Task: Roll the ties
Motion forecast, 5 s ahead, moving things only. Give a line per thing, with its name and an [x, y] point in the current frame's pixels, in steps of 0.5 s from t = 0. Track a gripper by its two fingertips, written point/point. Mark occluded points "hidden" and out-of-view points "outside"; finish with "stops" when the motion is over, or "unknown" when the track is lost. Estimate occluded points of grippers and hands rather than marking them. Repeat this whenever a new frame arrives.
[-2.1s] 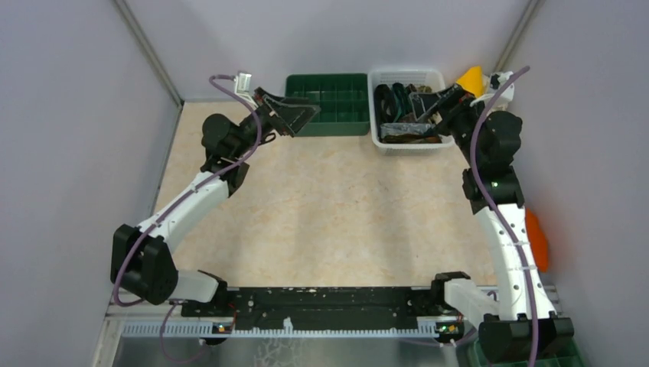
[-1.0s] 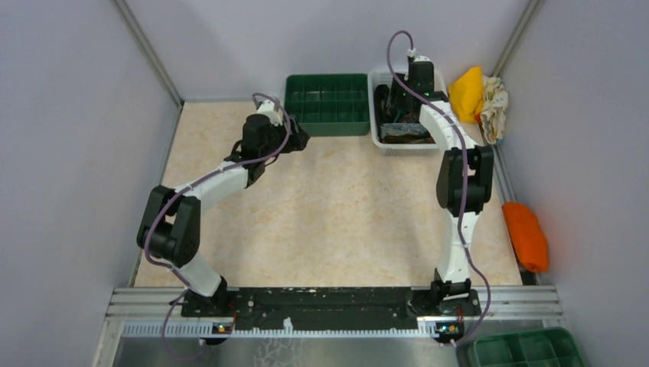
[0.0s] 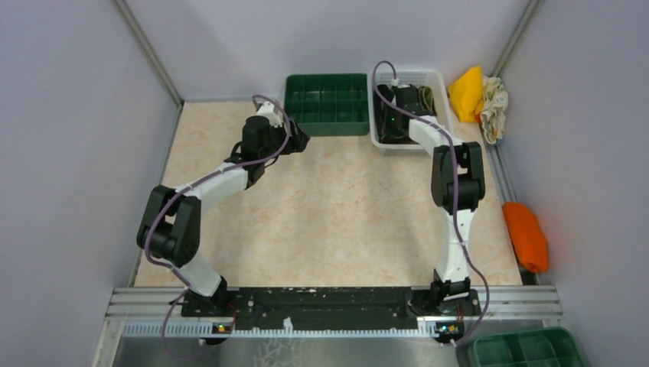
grey patterned tie: hidden [402, 129] [398, 124] [400, 131] hidden [396, 123] [393, 109] [376, 154] [358, 201] [345, 240] [358, 233]
robot's left gripper: [290, 138]/[308, 136] [289, 141]/[307, 139] [289, 143]/[307, 141] [286, 145]/[303, 143] [287, 146]/[304, 144] [289, 146]/[304, 145] [291, 144]/[306, 143] [280, 149]/[296, 148] [245, 151]/[263, 145] [257, 161]/[275, 156] [306, 175]/[323, 179]
robot's right gripper: [382, 132]/[385, 133] [387, 119]/[388, 119] [387, 111]/[388, 111] [380, 128]/[389, 128] [387, 137]/[394, 137] [398, 130]/[399, 130] [393, 107]/[394, 107] [353, 195]/[353, 195] [320, 232]/[320, 232] [341, 245]/[352, 238] [363, 239]/[384, 234]

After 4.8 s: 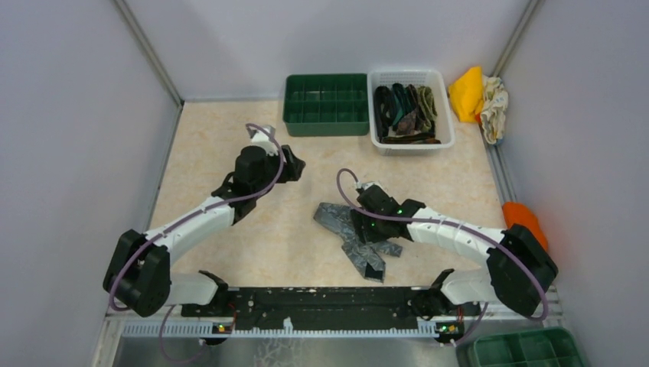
grey patterned tie: [356, 234] [358, 233] [359, 233] [355, 224] [351, 215] [350, 215] [345, 212] [337, 212] stops
robot's left gripper: [287, 163]/[304, 163] [321, 196]/[337, 203] [327, 217]/[344, 224] [316, 201]/[330, 203] [306, 198]/[323, 200] [314, 193]/[331, 195] [287, 179]/[305, 176] [256, 178]/[275, 171] [301, 190]/[310, 190] [315, 213]/[325, 214] [320, 211]/[323, 211]
robot's right gripper: [358, 241]/[379, 235] [360, 237]/[381, 232] [360, 235]/[381, 230] [360, 233]/[383, 228] [360, 224]/[384, 220] [372, 233]/[373, 233] [350, 224]/[351, 223] [305, 249]/[323, 236] [335, 237]/[361, 226] [348, 240]/[363, 235] [354, 230]/[355, 230]

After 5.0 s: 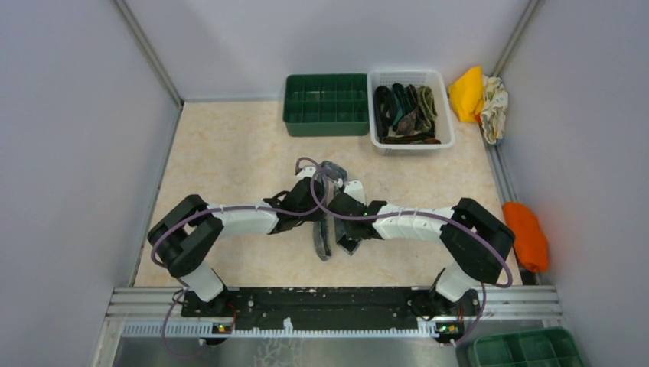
grey patterned tie: [338, 208] [365, 203] [357, 192] [350, 191] [354, 193] [362, 196] stops
robot's left gripper: [320, 211]/[322, 211] [305, 214]/[306, 214] [279, 213]/[282, 212] [260, 203]/[265, 201] [264, 203]/[269, 201] [268, 206]/[273, 204] [275, 188]/[289, 184] [246, 156]/[246, 156] [195, 140]/[195, 140] stops
robot's right gripper: [356, 229]/[357, 229] [409, 229]/[409, 229] [406, 207]/[425, 205] [403, 199]/[403, 199] [404, 204]/[404, 204] [438, 191]/[438, 191] [403, 178]/[404, 178] [331, 205]/[332, 205] [283, 220]/[283, 220] [259, 213]/[259, 213] [277, 197]/[277, 197]

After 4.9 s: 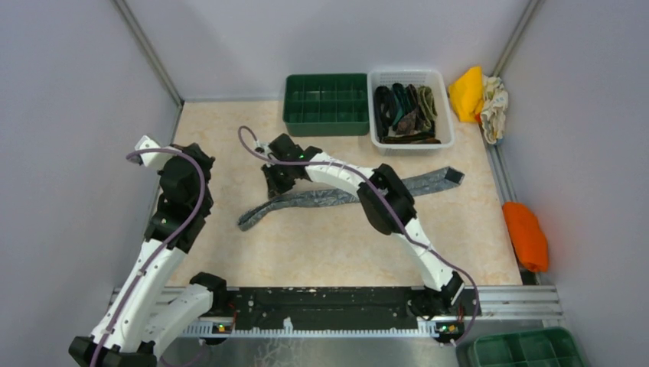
grey patterned tie: [365, 194] [365, 194] [365, 194] [386, 190] [409, 193] [414, 194] [414, 194] [414, 194] [414, 194] [416, 196] [418, 200]
robot's left gripper: [195, 144]/[195, 144] [265, 162]/[265, 162] [278, 180]/[278, 180] [291, 187]/[291, 187] [310, 186]/[310, 186] [300, 192]/[300, 192] [296, 199]/[296, 199] [296, 202]/[296, 202] [326, 222]/[326, 222] [322, 218]/[322, 218] [305, 204]/[305, 204]
robot's right gripper: [270, 198]/[270, 198] [371, 173]/[371, 173] [411, 187]/[412, 187] [433, 190]/[434, 190] [469, 192]/[469, 193] [374, 161]/[379, 161] [332, 193]/[333, 192] [327, 185]/[328, 184] [334, 182]/[334, 182] [341, 200]/[341, 200] [344, 211]/[345, 211]

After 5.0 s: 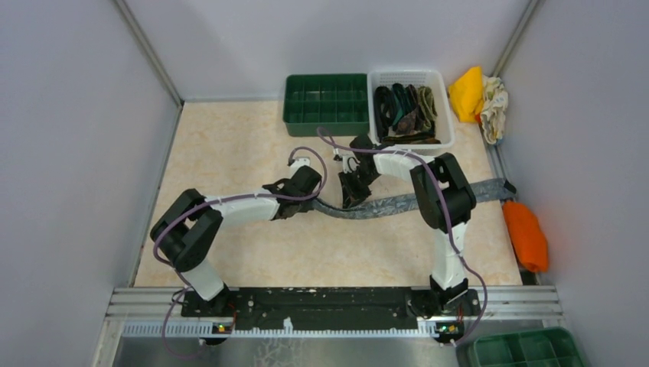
grey patterned tie: [418, 201] [418, 201] [418, 201] [418, 201] [407, 207] stops
robot's left gripper: [305, 203]/[305, 203] [294, 188]/[294, 188] [240, 157]/[240, 157] [234, 156]/[234, 156] [234, 157]/[234, 157] [238, 160]/[238, 160] [269, 159]/[269, 159] [332, 191]/[332, 191] [336, 227]/[336, 227] [330, 221]/[330, 221] [334, 204]/[334, 204]
robot's right gripper: [345, 212]/[345, 211] [346, 195]/[352, 193] [325, 202]/[335, 195] [323, 213]/[327, 210] [317, 227]/[317, 227] [308, 221]/[313, 217] [351, 182]/[352, 182] [352, 233]/[352, 233] [351, 234]/[352, 234] stops

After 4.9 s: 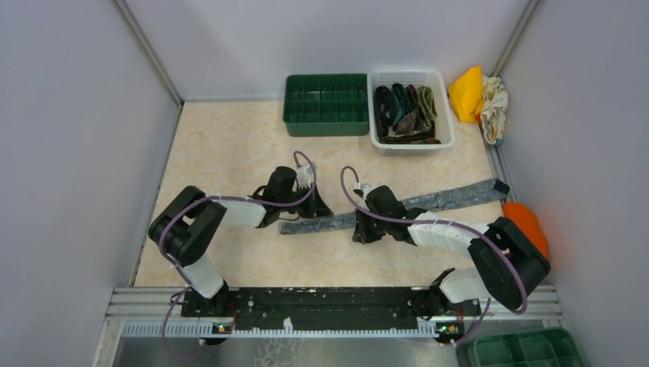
grey patterned tie: [405, 208] [405, 208] [407, 201] [412, 202] [414, 203] [414, 203] [418, 200] [429, 188] [419, 181] stops
robot's left gripper: [332, 213]/[332, 213] [333, 211]/[333, 211] [336, 218]/[336, 218] [347, 219]/[347, 219] [332, 216]/[332, 216] [326, 216]/[326, 216] [324, 216]/[324, 216] [325, 214]/[325, 214] [315, 206]/[315, 206] [284, 175]/[284, 175] [257, 188]/[257, 188]
robot's right gripper: [353, 238]/[354, 238] [351, 232]/[352, 232] [352, 218]/[353, 218] [380, 227]/[381, 227] [434, 192]/[438, 195] [459, 203]/[465, 209] [470, 198]/[479, 211] [471, 159]/[478, 170] [447, 158]/[456, 168] [385, 164]/[402, 166] [333, 241]/[347, 230]

